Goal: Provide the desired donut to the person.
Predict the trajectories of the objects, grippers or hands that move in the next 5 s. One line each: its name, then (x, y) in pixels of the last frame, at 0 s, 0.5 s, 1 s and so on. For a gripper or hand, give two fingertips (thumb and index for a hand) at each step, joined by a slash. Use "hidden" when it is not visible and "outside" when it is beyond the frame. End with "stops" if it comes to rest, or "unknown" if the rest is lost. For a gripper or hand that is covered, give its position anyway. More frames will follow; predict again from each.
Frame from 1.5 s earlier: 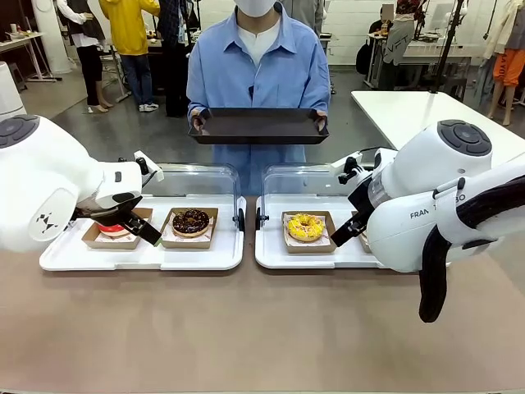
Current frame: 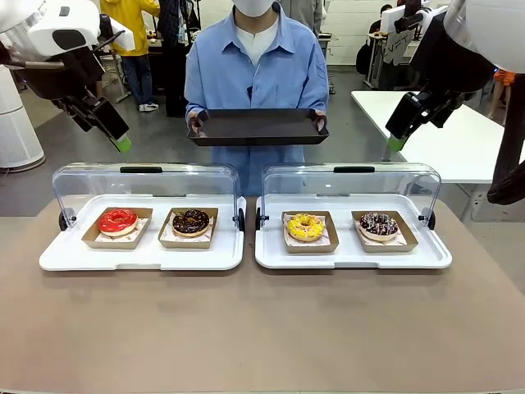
black serving tray: (258, 127) (254, 126) (255, 127) (256, 127) (254, 125) (250, 125) (246, 125) stops
hand on the left: (196, 121)/(198, 133) (194, 120)/(196, 132) (194, 120)/(196, 133) (196, 118)/(197, 132) (197, 112)/(194, 130) (192, 111)/(190, 129) (188, 111)/(186, 128) (194, 114)/(186, 129) stops
hand on the right: (318, 118)/(317, 131) (314, 118)/(314, 130) (315, 119)/(315, 130) (317, 117)/(317, 130) (313, 110)/(317, 129) (310, 111)/(313, 128) (307, 112)/(309, 128) (307, 110)/(310, 127) (321, 103)/(322, 116) (370, 110)/(379, 119) (393, 124)/(406, 138)
robot's left gripper: (125, 148)/(93, 129) (127, 152)/(95, 133) (104, 133)/(103, 128) (14, 134)/(59, 125) (11, 129)/(37, 113) (5, 131)/(28, 115) outside/(17, 115) stops
robot's right gripper: (434, 125)/(394, 146) (433, 125)/(394, 146) (435, 139)/(429, 149) (472, 142)/(503, 148) (492, 139)/(520, 146) (512, 136)/outside stops

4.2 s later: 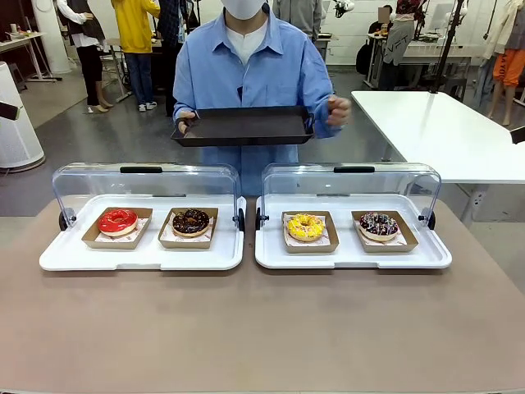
black serving tray: (243, 126) (244, 124) (243, 126) (240, 127) (238, 131) (242, 130) (249, 129) stops
hand on the right: (330, 100)/(330, 110) (397, 117)/(412, 126) (390, 128)/(402, 146) (383, 134)/(393, 161) (378, 136)/(388, 164) (375, 132)/(385, 162) (378, 128)/(386, 160) stops
robot's right gripper: (513, 139)/outside (513, 139)/outside (513, 139)/outside (513, 139)/outside (503, 152)/outside (451, 180)/(472, 202) (421, 209)/(436, 236) (419, 214)/(433, 240) (418, 215)/(432, 241) (416, 222)/(432, 252) (415, 229)/(429, 259)

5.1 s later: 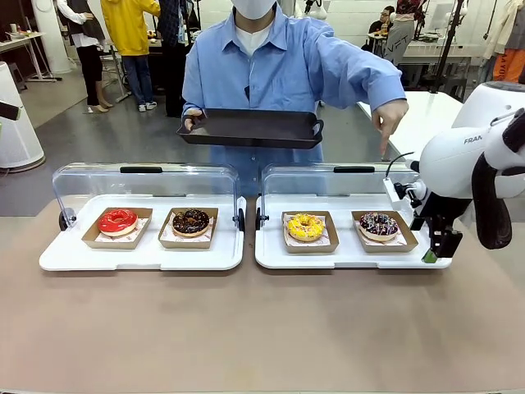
chocolate donut with white drizzle in a paper box: (384, 231) (384, 231) (384, 231) (384, 231) (384, 231) (384, 231) (384, 231) (384, 231) (382, 230) (384, 216) (390, 192)
hand on the right: (378, 128)/(382, 157) (378, 127)/(382, 156) (377, 124)/(382, 155) (377, 123)/(382, 153) (377, 123)/(382, 152) (377, 122)/(382, 151) (377, 121)/(382, 150) (364, 120)/(369, 131) (335, 120)/(337, 133) (317, 119)/(319, 137) (314, 116)/(319, 134)
robot's right gripper: (415, 231)/(428, 261) (402, 233)/(414, 260) (401, 232)/(413, 259) (402, 235)/(415, 262) (404, 233)/(416, 259) (404, 238)/(412, 255) (405, 242)/(409, 252) (407, 248)/(407, 249) (406, 248)/(406, 248) (406, 237)/(406, 237) (424, 216)/(425, 216)

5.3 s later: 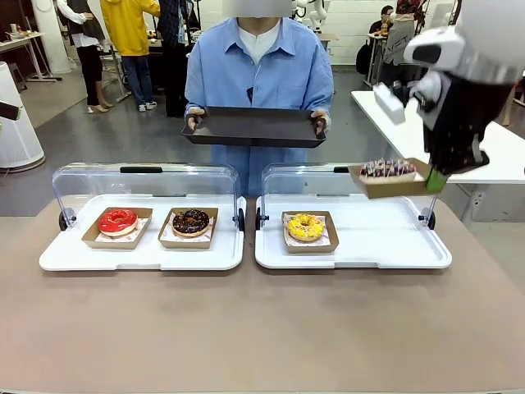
chocolate donut with white drizzle in a paper box: (393, 178) (389, 162) (386, 147) (384, 138) (380, 134) (376, 131) (350, 121) (312, 116) (299, 125) (300, 135) (301, 142)
black serving tray: (254, 127) (252, 133) (250, 139) (250, 148) stops
hand on the left: (203, 112)/(194, 128) (198, 116)/(187, 134) (192, 120)/(179, 140) (189, 129)/(176, 149) stops
hand on the right: (312, 115)/(318, 131) (315, 119)/(322, 138) (317, 123)/(325, 145) (321, 129)/(330, 153) (322, 129)/(331, 153) stops
robot's right gripper: (433, 185)/(433, 185) (415, 146)/(415, 146) (415, 142)/(415, 142) (416, 142)/(416, 143) (416, 142)/(416, 143) (416, 142)/(416, 143) (383, 126)/(383, 126) (330, 120)/(330, 120) (315, 130)/(315, 131) (320, 140)/(320, 141) (322, 144)/(324, 149)

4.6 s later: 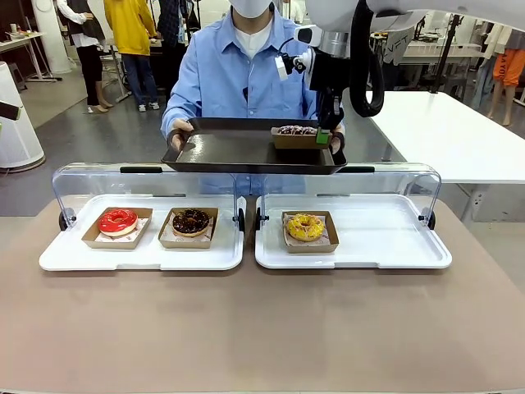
chocolate donut with white drizzle in a paper box: (300, 137) (302, 143) (300, 144) (298, 144) (295, 144) (294, 145) (294, 140) (291, 126) (285, 131) (286, 134) (286, 137)
black serving tray: (254, 146) (254, 147) (252, 147) (250, 146) (246, 146) (247, 148) (248, 142) (247, 129) (248, 134) stops
hand on the left: (193, 129)/(180, 148) (192, 129)/(179, 148) (189, 129)/(177, 149) (187, 128)/(174, 149) (184, 129)/(171, 149) (183, 130)/(171, 151) (185, 126)/(172, 145) (191, 116)/(180, 132) (197, 121)/(187, 135) (198, 122)/(188, 137) (199, 123)/(189, 139)
hand on the right: (325, 127)/(334, 150) (324, 128)/(334, 151) (322, 128)/(332, 151) (320, 127)/(330, 149) (316, 126)/(326, 148) (315, 127)/(326, 149) (316, 122)/(326, 143) (311, 114)/(319, 131) (304, 122)/(311, 135) (304, 124)/(311, 138) (304, 125)/(311, 140)
robot's right gripper: (321, 142)/(321, 142) (322, 143)/(325, 149) (319, 134)/(326, 150) (320, 131)/(328, 149) (335, 131)/(345, 149) (430, 143)/(451, 166) (442, 171)/(462, 197) (443, 169)/(463, 195) (443, 169)/(463, 195) (443, 169)/(463, 195) (457, 164)/(484, 185)

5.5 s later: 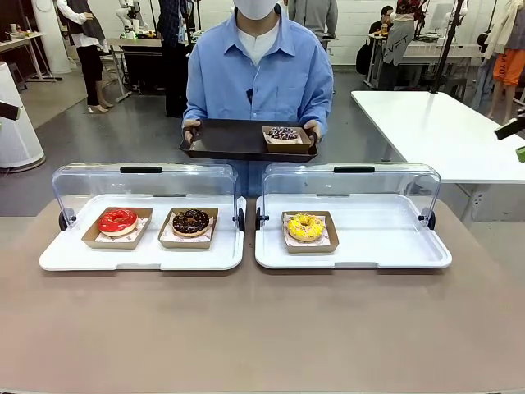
chocolate donut with white drizzle in a paper box: (286, 140) (286, 139) (286, 139) (285, 140) (283, 139) (281, 138) (279, 137) (276, 138) (274, 138) (277, 139) (281, 141)
black serving tray: (249, 140) (249, 139) (249, 140) (245, 140) (244, 139) (243, 138) (240, 138) (237, 138) (235, 138) (239, 138) (241, 140)
hand on the left: (199, 123)/(190, 141) (200, 122)/(190, 140) (200, 122)/(191, 140) (199, 122)/(189, 140) (198, 121)/(188, 139) (197, 120)/(187, 138) (195, 119)/(185, 137) (191, 120)/(182, 138) (189, 121)/(179, 138) (192, 121)/(183, 138) (198, 120)/(188, 138)
hand on the right: (304, 126)/(312, 142) (304, 127)/(313, 142) (306, 128)/(313, 142) (320, 130)/(322, 140) (313, 134)/(315, 151) (307, 138)/(309, 163) (304, 140)/(306, 168) (303, 140)/(306, 169) (303, 140)/(306, 169) (306, 137)/(308, 166) (310, 137)/(312, 165)
robot's right gripper: (498, 137)/(518, 156) (512, 152)/outside (513, 152)/outside (511, 153)/outside (512, 153)/outside (512, 153)/outside (512, 153)/outside (512, 153)/outside (512, 153)/outside (501, 142)/outside (407, 144)/(430, 168)

